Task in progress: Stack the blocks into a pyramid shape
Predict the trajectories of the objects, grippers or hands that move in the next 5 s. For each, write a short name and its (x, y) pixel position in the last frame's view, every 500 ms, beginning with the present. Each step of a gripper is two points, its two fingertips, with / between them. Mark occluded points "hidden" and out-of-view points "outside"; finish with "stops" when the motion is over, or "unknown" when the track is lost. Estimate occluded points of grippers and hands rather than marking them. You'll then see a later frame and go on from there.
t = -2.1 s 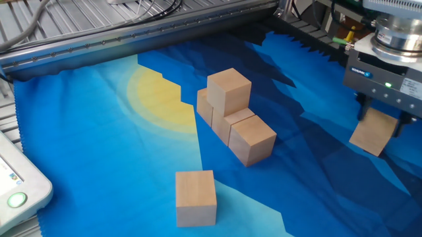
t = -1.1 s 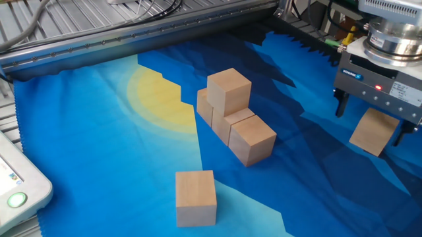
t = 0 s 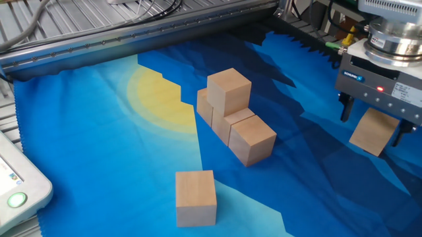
wooden cube: (374, 132) (374, 132) (374, 132) (374, 132) (374, 132) (374, 132) (375, 132) (376, 129) (368, 132) (349, 146) (336, 151)
gripper: (394, 140)/(347, 118) (397, 136)/(351, 114) (399, 132)/(354, 110) (399, 131)/(364, 116) (398, 130)/(364, 115) (393, 136)/(360, 120) (388, 135)/(366, 124) (383, 129)/(373, 123) (381, 117)/(377, 115) (351, 92)/(347, 90) (333, 82)/(330, 80)

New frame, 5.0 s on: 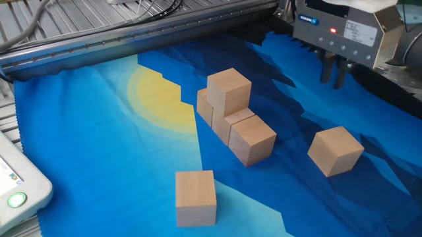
gripper: (333, 82)/(330, 80) (337, 90)/(334, 88) (349, 107)/(346, 104) (346, 106)/(343, 104) (346, 102)/(343, 100) (346, 102)/(343, 100) (341, 114)/(338, 111) (358, 125)/(355, 122) (355, 132)/(346, 124) (353, 143)/(329, 119) (347, 153)/(318, 121)

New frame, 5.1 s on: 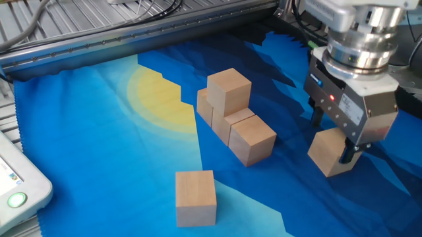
wooden cube: (336, 151) (336, 152) (338, 154) (341, 153) (337, 143) (323, 122) (308, 102) (304, 96) (302, 94) (300, 92) (291, 94)
gripper: (346, 156)/(317, 122) (348, 159)/(324, 129) (350, 159)/(329, 133) (347, 153)/(337, 140) (347, 142)/(345, 139) (342, 124)/(340, 122) (322, 96)/(319, 93) (299, 89)/(296, 87) (298, 84)/(295, 82) (301, 83)/(298, 81) (291, 86)/(288, 84)

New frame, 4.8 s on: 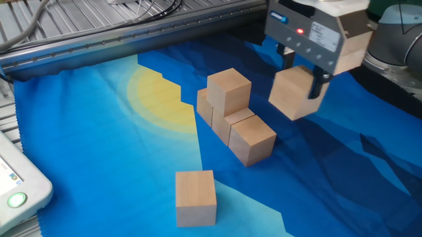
wooden cube: (299, 93) (279, 96) (281, 93) (284, 91) (274, 94) (256, 98) (249, 101) (250, 103) (252, 106) (248, 109) (247, 111)
gripper: (302, 84)/(299, 82) (278, 89)/(275, 87) (283, 85)/(280, 83) (286, 82)/(283, 80) (283, 82)/(280, 80) (259, 87)/(256, 85) (251, 92)/(249, 89) (250, 93)/(248, 91) (253, 96)/(251, 94) (251, 99)/(248, 97) (249, 102)/(246, 100)

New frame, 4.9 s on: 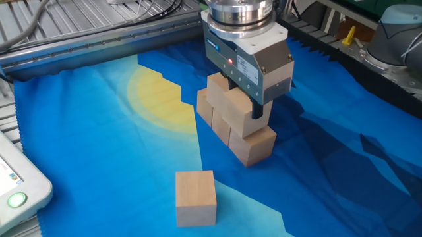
gripper: (249, 102)/(246, 100) (250, 102)/(248, 100) (251, 102)/(249, 100) (252, 102)/(249, 100) (251, 103)/(249, 101) (253, 103)/(250, 101) (253, 103)/(251, 101) (255, 104)/(250, 100) (256, 106)/(248, 99) (256, 107)/(248, 100) (260, 110)/(244, 97)

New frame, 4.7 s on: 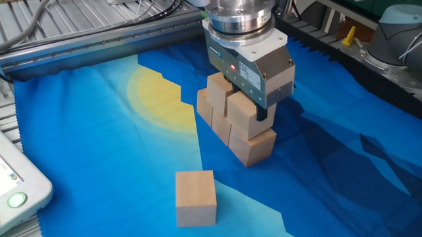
gripper: (260, 111)/(245, 97) (262, 112)/(243, 96) (265, 114)/(242, 94) (268, 111)/(244, 91) (268, 95)/(243, 76) (261, 90)/(259, 88) (268, 118)/(265, 115) (265, 133)/(262, 130) (268, 131)/(265, 129) (268, 126)/(266, 123) (268, 121)/(265, 118)

